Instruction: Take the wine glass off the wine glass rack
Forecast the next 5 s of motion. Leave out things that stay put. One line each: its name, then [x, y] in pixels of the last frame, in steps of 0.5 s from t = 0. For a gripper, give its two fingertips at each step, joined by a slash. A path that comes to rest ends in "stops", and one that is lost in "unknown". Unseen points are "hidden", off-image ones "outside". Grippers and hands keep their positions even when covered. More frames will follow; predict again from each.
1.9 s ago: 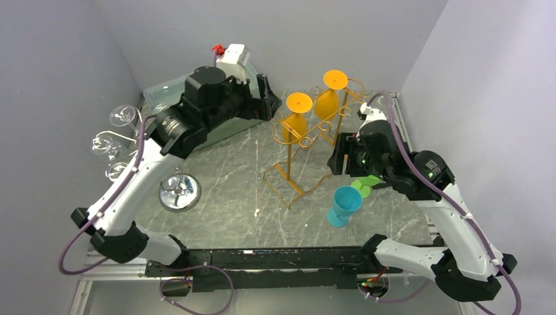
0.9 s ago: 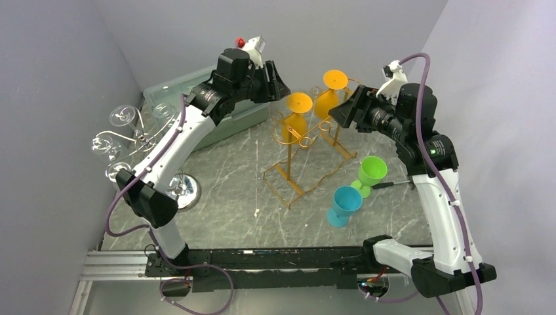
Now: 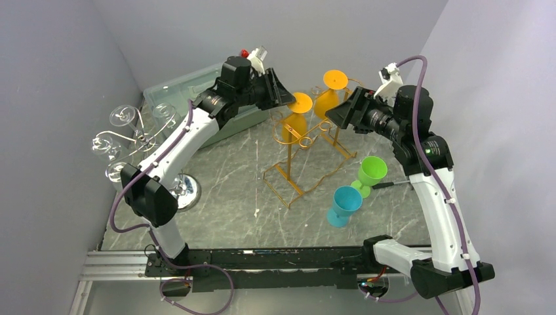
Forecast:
orange plastic wine glass: [296, 119] [296, 119] [293, 115] [291, 112] [289, 106] [286, 96] [284, 86] [280, 75] [278, 71] [281, 76] [282, 77]
robot's left gripper: [288, 102]/[295, 100] [292, 99]/[294, 98] [293, 96]/[293, 95] [289, 90]/[289, 90] [288, 86]/[288, 86] [284, 82]/[284, 82] [279, 65]/[279, 65] [274, 55]/[274, 55] [261, 48]/[261, 48] [260, 55]/[260, 55] [251, 55]/[251, 55]
robot's right gripper: [327, 112]/[343, 115] [326, 112]/[341, 115] [325, 113]/[340, 116] [325, 112]/[340, 115] [325, 112]/[340, 115] [325, 112]/[340, 116] [324, 105]/[338, 108] [319, 93]/[333, 94] [310, 88]/[323, 86] [302, 90]/[309, 85] [303, 93]/[299, 85]

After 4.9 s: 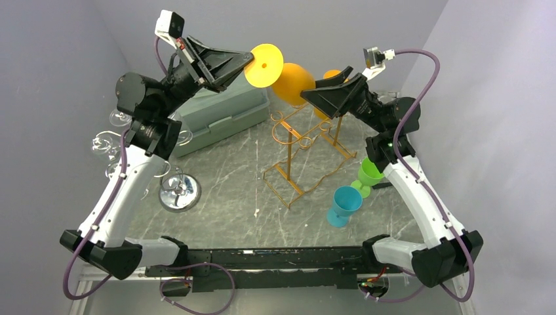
orange plastic wine glass: [281, 76] [284, 80] [292, 86] [274, 120] [270, 176] [296, 209] [306, 218] stops
robot's left gripper: [252, 54]/[252, 54] [244, 58]/[244, 58] [239, 83]/[227, 74] [179, 108]/[194, 109] [173, 117]/[195, 118] [172, 116]/[195, 118] [174, 117]/[197, 118] [174, 118]/[198, 119] [176, 116]/[200, 117] [182, 114]/[206, 115] [194, 108]/[218, 109]
robot's right gripper: [301, 92]/[301, 84] [299, 98]/[294, 91] [307, 102]/[307, 102] [288, 125]/[288, 125] [263, 192]/[263, 192] [297, 222]/[298, 221] [302, 227]/[303, 227] [294, 227]/[305, 220] [288, 216]/[306, 204] [298, 120]/[325, 115] [321, 62]/[349, 64]

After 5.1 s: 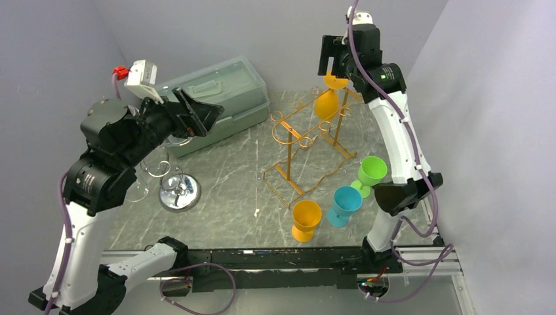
orange plastic wine glass: [330, 96] [330, 96] [328, 97] [329, 97] [328, 97] [326, 92] [326, 88] [323, 80] [312, 74] [293, 74] [274, 74]
robot's left gripper: [197, 106]/[222, 107] [201, 105]/[225, 106] [202, 106]/[227, 106] [203, 107]/[228, 107] [204, 106]/[229, 107] [206, 106]/[230, 106] [207, 103]/[232, 103] [208, 102]/[232, 102] [214, 96]/[237, 96] [227, 85]/[246, 86] [239, 74]/[247, 74]
robot's right gripper: [321, 64]/[349, 66] [320, 69]/[348, 66] [320, 79]/[346, 75] [321, 80]/[344, 76] [322, 79]/[344, 76] [321, 74]/[343, 72] [321, 70]/[343, 68] [319, 62]/[342, 60] [313, 51]/[336, 52] [311, 40]/[329, 41] [304, 47]/[312, 49]

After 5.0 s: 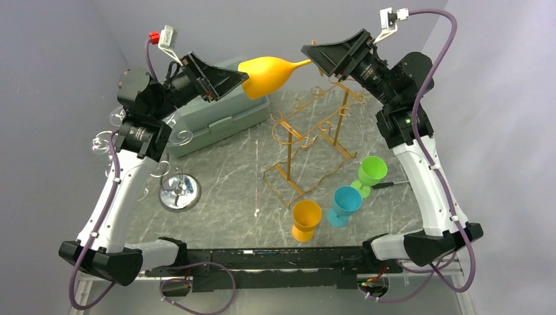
orange plastic wine glass: [273, 74] [265, 79] [250, 102] [226, 151] [222, 183] [228, 204] [243, 204] [250, 204] stops
robot's left gripper: [239, 74]/[247, 74] [244, 75]/[244, 75] [234, 94]/[234, 94] [213, 157]/[213, 157] [216, 193]/[216, 193] [234, 206]/[234, 206] [252, 207]/[252, 207] [252, 206]/[259, 211] [244, 192]/[269, 205] [242, 170]/[269, 182] [238, 119]/[271, 130]
robot's right gripper: [304, 46]/[312, 48] [297, 50]/[299, 53] [295, 67]/[304, 70] [309, 78]/[328, 81] [305, 79]/[327, 81] [307, 78]/[331, 81] [310, 84]/[335, 87] [312, 85]/[337, 88] [312, 85]/[338, 89] [317, 84]/[343, 87] [325, 84]/[351, 88]

